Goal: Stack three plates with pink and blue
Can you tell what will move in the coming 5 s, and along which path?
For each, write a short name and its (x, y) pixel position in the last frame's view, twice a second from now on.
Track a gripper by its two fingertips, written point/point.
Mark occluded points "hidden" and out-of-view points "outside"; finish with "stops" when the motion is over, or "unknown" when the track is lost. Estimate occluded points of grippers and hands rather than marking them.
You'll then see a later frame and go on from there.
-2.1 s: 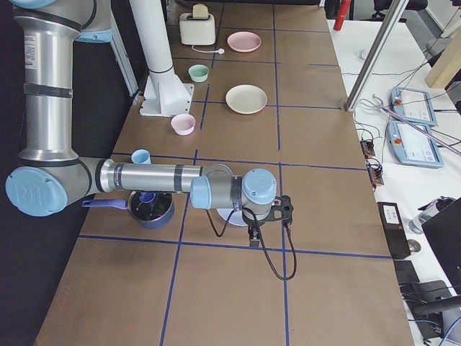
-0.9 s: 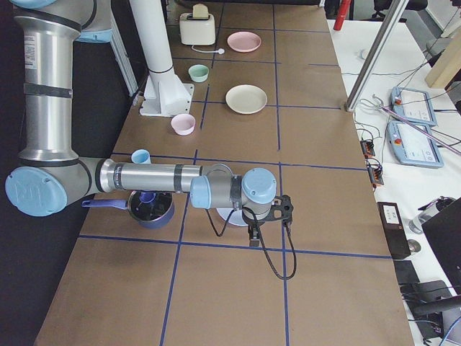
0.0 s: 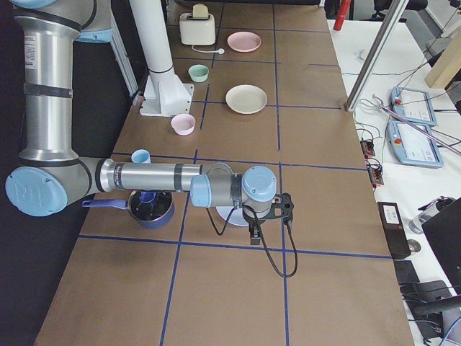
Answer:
pink plate: (244, 42) (244, 42) (244, 42) (244, 42) (246, 42) (248, 43) (249, 43) (261, 40) (264, 52) (260, 72) (253, 85)
robot's left gripper: (256, 1)/(257, 7) (251, 17)/(253, 22) (247, 28)/(248, 32) (244, 33)/(245, 37) (243, 36)/(244, 40) (243, 39)/(243, 39) (244, 37)/(244, 37) (254, 34)/(254, 34) (265, 41)/(265, 41) (259, 63)/(259, 63) (239, 78)/(239, 78)
robot's right gripper: (253, 212)/(254, 238) (257, 209)/(259, 234) (258, 209)/(259, 234) (257, 210)/(258, 235) (256, 210)/(258, 236) (256, 211)/(257, 236) (255, 213)/(256, 238) (255, 214)/(256, 240) (260, 223)/(259, 248) (262, 220)/(260, 245) (262, 214)/(259, 238)

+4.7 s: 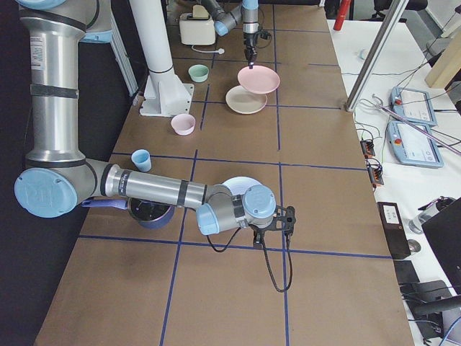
pink plate: (259, 79) (249, 88) (243, 94) (245, 96) stops
light blue plate: (242, 201) (242, 201) (242, 201) (242, 201) (242, 201) (242, 201) (242, 201) (242, 200) (243, 199) (247, 194) (253, 186)
robot's left gripper: (252, 69)/(252, 69) (235, 82)/(235, 82) (234, 84)/(234, 84) (236, 82)/(237, 82) (237, 74)/(242, 78) (239, 62)/(245, 66) (240, 55)/(244, 60) (241, 47)/(243, 54) (242, 43)/(244, 51) (243, 43)/(244, 50) (246, 38)/(247, 46)
robot's right gripper: (262, 217)/(259, 241) (261, 213)/(259, 237) (261, 213)/(259, 237) (261, 213)/(258, 237) (259, 213)/(257, 236) (253, 214)/(250, 237) (247, 216)/(244, 238) (245, 213)/(242, 234) (246, 217)/(245, 226) (245, 220)/(245, 222) (248, 209)/(248, 211)

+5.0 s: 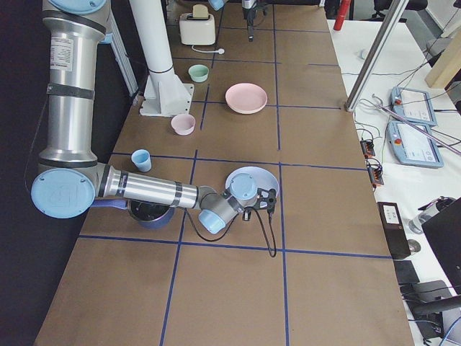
light blue plate: (252, 188) (264, 163) (272, 136) (279, 107) (268, 96) (256, 89) (252, 89) (249, 90) (247, 92) (247, 95) (246, 97)
robot's left gripper: (246, 39)/(247, 46) (253, 29)/(252, 37) (261, 20)/(258, 27) (265, 9)/(262, 16) stops
robot's right gripper: (248, 210)/(248, 212) (258, 188)/(258, 189) (269, 161)/(269, 162) (273, 128)/(273, 129) (260, 113)/(260, 114) (250, 103)/(250, 104) (247, 103)/(247, 104) (244, 103)/(244, 104) (242, 103)/(242, 104) (241, 102)/(240, 103) (240, 99)/(238, 110)

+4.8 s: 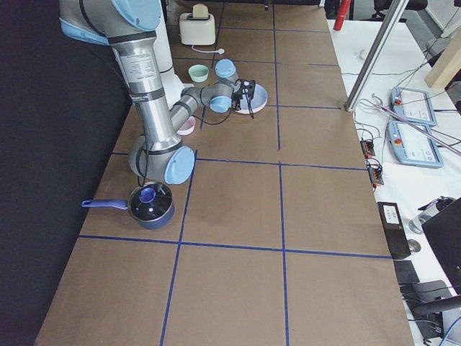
robot's left gripper: (266, 9)/(262, 15) (265, 9)/(262, 15) (265, 9)/(262, 15) (265, 8)/(262, 15) (262, 3)/(259, 9) (258, 1)/(255, 6) stops
robot's right gripper: (240, 100)/(239, 108) (242, 97)/(239, 113) (250, 109)/(249, 123) (257, 136)/(261, 152) (258, 179)/(264, 200) (253, 213)/(257, 237) (247, 222)/(249, 247) (244, 224)/(244, 250) stops

